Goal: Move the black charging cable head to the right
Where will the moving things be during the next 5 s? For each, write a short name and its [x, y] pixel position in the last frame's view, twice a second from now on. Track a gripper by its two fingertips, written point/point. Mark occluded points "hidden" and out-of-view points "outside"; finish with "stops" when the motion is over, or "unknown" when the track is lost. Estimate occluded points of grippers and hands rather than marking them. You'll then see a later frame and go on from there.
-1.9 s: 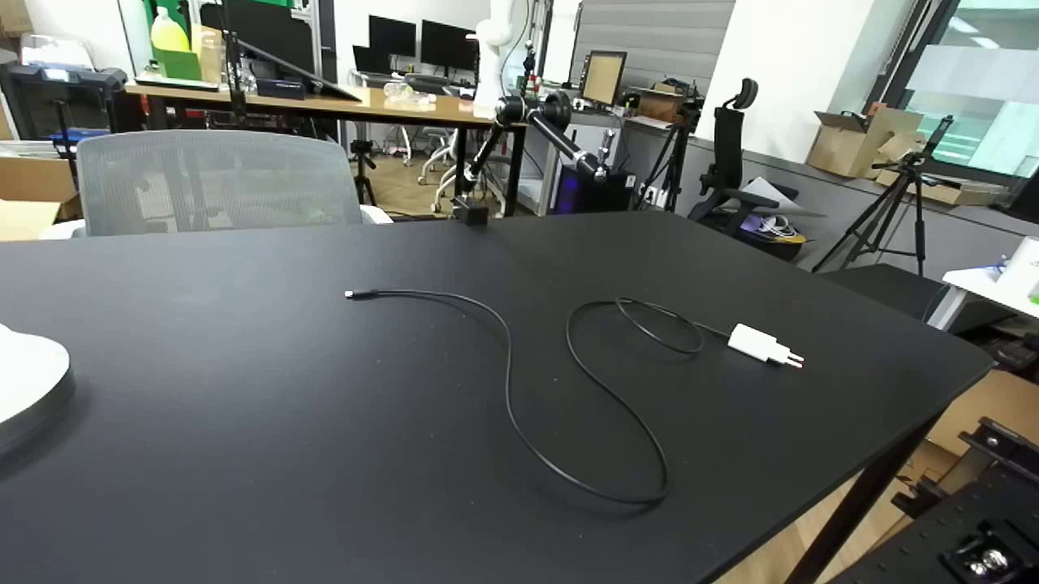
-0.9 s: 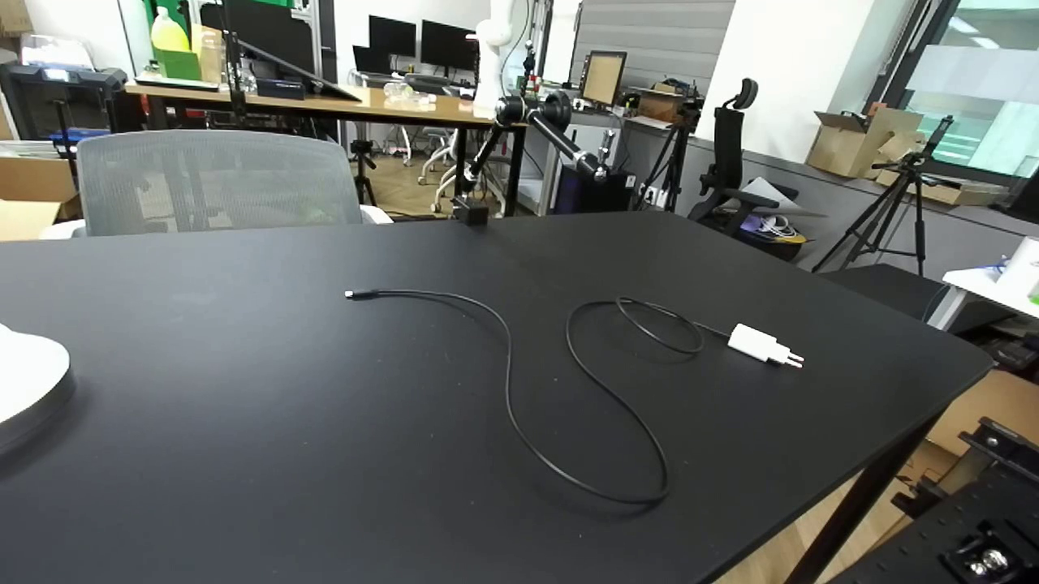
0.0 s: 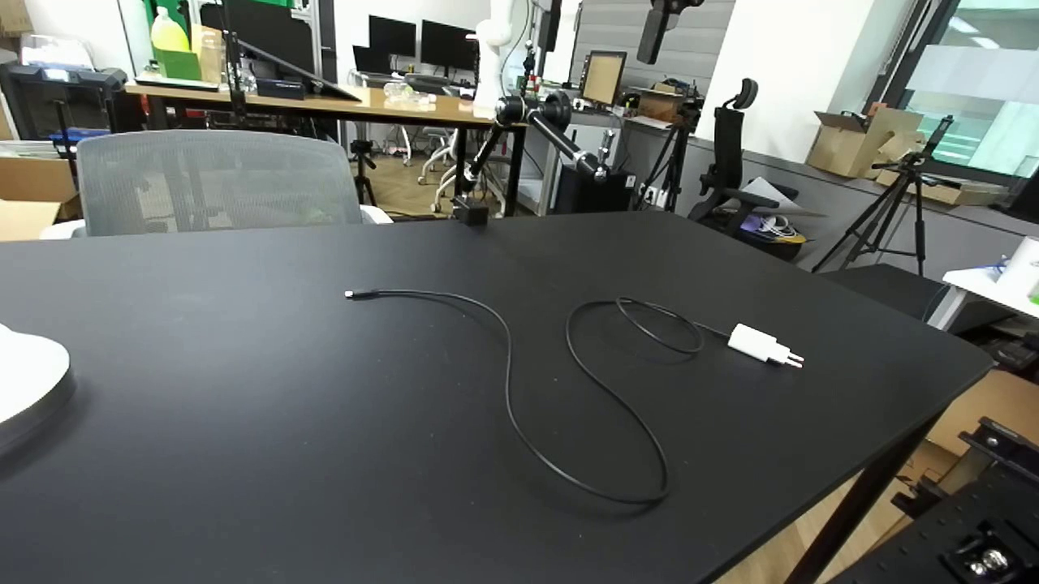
black charging cable with white plug: [584, 370] [584, 370] [584, 370] [584, 370] [584, 370] [584, 370] [585, 369] [585, 367] [591, 359] [624, 354] [674, 353]
gripper: [640, 58]/[550, 47] [590, 173]/[503, 169] [565, 230]/[480, 231] [540, 269]/[457, 266] [549, 324]/[472, 322] [542, 354]/[490, 353] [513, 346]/[500, 346] [503, 341]/[498, 341] [503, 309]/[498, 309] [549, 269]/[542, 269] [644, 251]/[637, 251]

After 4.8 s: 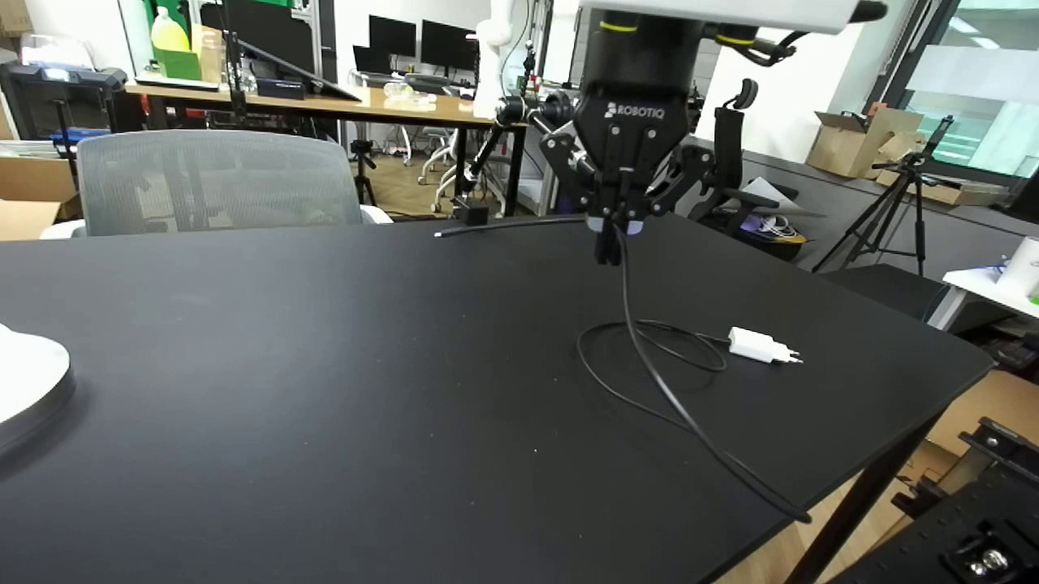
black charging cable with white plug: [657, 357] [696, 347] [689, 329] [693, 337] [696, 338] [699, 339] [691, 344] [684, 350] stops
gripper: [607, 259]/[601, 259] [669, 231]/[663, 230] [702, 217]/[696, 215] [703, 236]/[696, 234] [705, 242]/[699, 240] [739, 260]/[734, 257] [754, 299]/[750, 296] [728, 345]/[724, 341] [717, 354]/[701, 341] [724, 346]/[680, 312] [717, 334]/[649, 291]

